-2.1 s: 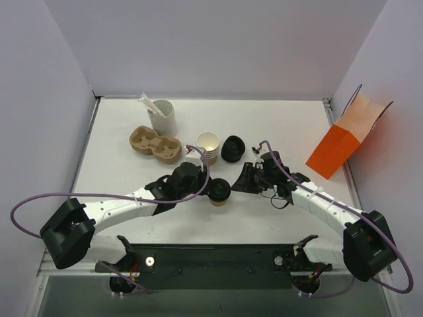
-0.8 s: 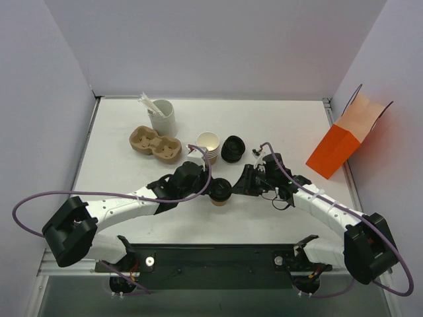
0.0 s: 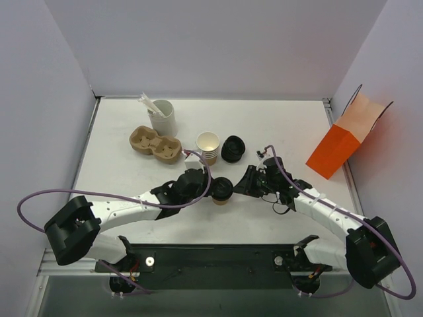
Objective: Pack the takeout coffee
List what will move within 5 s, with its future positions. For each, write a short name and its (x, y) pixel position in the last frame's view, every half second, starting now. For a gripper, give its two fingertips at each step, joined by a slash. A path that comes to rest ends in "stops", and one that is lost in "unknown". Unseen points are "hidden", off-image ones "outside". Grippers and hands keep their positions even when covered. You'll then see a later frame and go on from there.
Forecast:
robot's left gripper: (211, 186)/(215, 186) (213, 183)/(217, 185) (220, 181)/(223, 183) (220, 181)/(224, 183) (220, 181)/(224, 183) (221, 182)/(224, 183) (218, 184)/(223, 186) (211, 190)/(218, 193) (199, 191)/(207, 193) (200, 199)/(207, 200) (202, 195)/(208, 196)
robot's right gripper: (233, 190)/(235, 191) (242, 182)/(245, 182) (236, 182)/(239, 182) (236, 181)/(239, 182) (235, 181)/(238, 182) (237, 182)/(238, 182) (240, 180)/(244, 181) (241, 180)/(244, 180) (226, 190)/(228, 190) (224, 189)/(224, 189) (224, 189)/(224, 189)

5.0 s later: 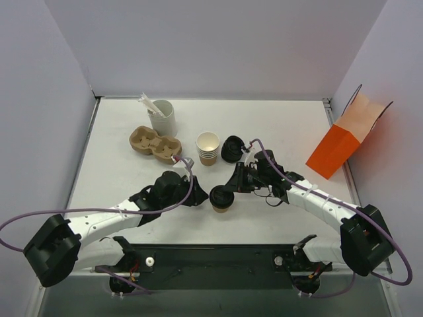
brown coffee cup with black lid: (221, 198) (221, 198) (223, 198) (224, 196) (224, 196) (224, 196) (224, 196) (228, 194) (255, 180) (275, 158) (276, 154)
robot's left gripper: (202, 195)/(208, 196) (203, 195)/(208, 196) (206, 196)/(211, 196) (208, 195)/(212, 195) (202, 186)/(213, 186) (163, 185)/(185, 185) (154, 188)/(177, 188) (154, 191)/(176, 192) (156, 191)/(177, 195) stops
robot's right gripper: (224, 189)/(224, 189) (223, 188)/(224, 188) (223, 188)/(224, 188) (224, 188)/(224, 188) (227, 183)/(232, 183) (216, 197)/(236, 190) (214, 195)/(235, 187) (217, 194)/(232, 188) (252, 180)/(268, 178) (269, 148)/(285, 150) (269, 146)/(286, 148)

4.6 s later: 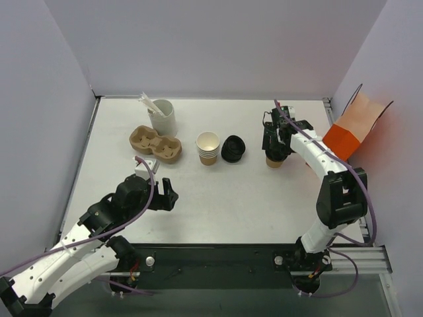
orange paper bag: (346, 136) (346, 136) (346, 136) (346, 136) (346, 136) (348, 137) (348, 121) (301, 126) (247, 167) (220, 191) (219, 188)
robot's left gripper: (158, 192)/(178, 196) (159, 193)/(179, 197) (159, 192)/(179, 196) (158, 191)/(178, 196) (160, 193)/(180, 198) (161, 193)/(180, 199) (160, 192)/(179, 198) (153, 182)/(175, 187) (148, 177)/(172, 179) (128, 165)/(151, 159) (129, 163)/(152, 159)
robot's right gripper: (270, 149)/(285, 150) (269, 145)/(287, 148) (289, 120)/(309, 123) (337, 113)/(359, 121) (335, 117)/(352, 124) (344, 123)/(344, 123) (350, 105)/(350, 105) (309, 123)/(309, 123) (264, 178)/(264, 178) (237, 195)/(237, 195) (237, 192)/(237, 191)

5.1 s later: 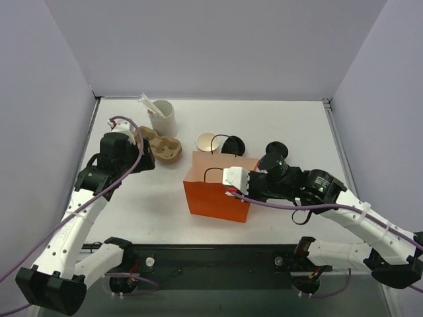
robot's left gripper: (132, 162)/(154, 159) (135, 146)/(158, 148) (146, 136)/(165, 142) (143, 134)/(160, 140) (150, 134)/(165, 140) (149, 139)/(163, 144) (151, 141)/(162, 144) (152, 139)/(160, 142) (152, 140)/(159, 142) (150, 137)/(156, 140) (146, 132)/(153, 134)
robot's right gripper: (239, 191)/(240, 187) (241, 208)/(244, 184) (250, 195)/(263, 179) (264, 177)/(281, 170) (268, 177)/(286, 172) (267, 176)/(286, 171) (266, 175)/(285, 169) (264, 175)/(283, 169) (266, 175)/(285, 169) (266, 175)/(285, 169) (269, 176)/(288, 170)

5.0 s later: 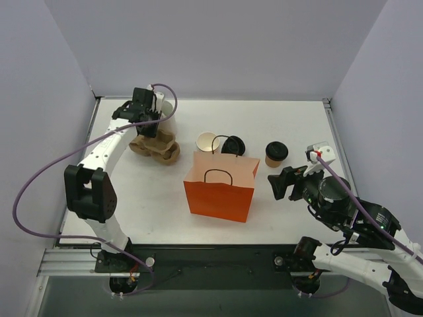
brown cardboard cup carrier: (152, 139) (170, 132) (185, 145) (199, 152) (212, 153) (212, 153) (212, 153) (212, 153) (214, 157) stops
robot's left gripper: (146, 132)/(153, 134) (163, 122)/(171, 125) (181, 136)/(190, 138) (196, 145)/(204, 147) (209, 148)/(216, 148) (207, 149)/(214, 148) (208, 150)/(215, 149) (209, 151)/(215, 150) (211, 154)/(217, 153) (206, 153)/(212, 152) (204, 152)/(209, 151)
robot's right gripper: (269, 176)/(288, 170) (269, 177)/(288, 171) (269, 181)/(287, 176) (268, 183)/(286, 177) (266, 186)/(284, 179) (239, 195)/(251, 177) (228, 193)/(231, 184) (228, 193)/(229, 189) (230, 188)/(231, 185) (229, 186)/(231, 182) (227, 188)/(231, 180)

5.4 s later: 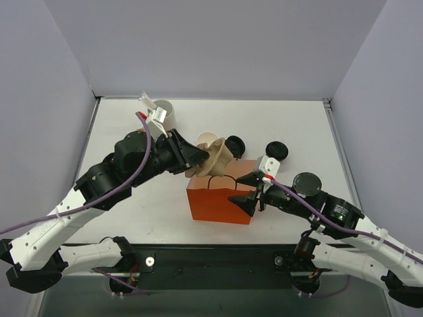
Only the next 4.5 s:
orange paper bag: (222, 191) (222, 191) (222, 191) (219, 193) (215, 196) (214, 197) (214, 197) (215, 198) stops
robot's left gripper: (203, 155)/(208, 153) (207, 157)/(212, 155) (208, 158)/(212, 155) (210, 156)/(216, 153) (210, 156)/(216, 154) (208, 158)/(215, 157) (206, 157)/(212, 156) stops
robot's right gripper: (229, 196)/(235, 182) (248, 186)/(258, 173) (259, 179)/(271, 168) (269, 171)/(283, 165) (261, 170)/(275, 167) (249, 180)/(260, 175) (226, 190)/(234, 181) (220, 197)/(220, 196) (215, 205)/(215, 205) (215, 209)/(215, 208)

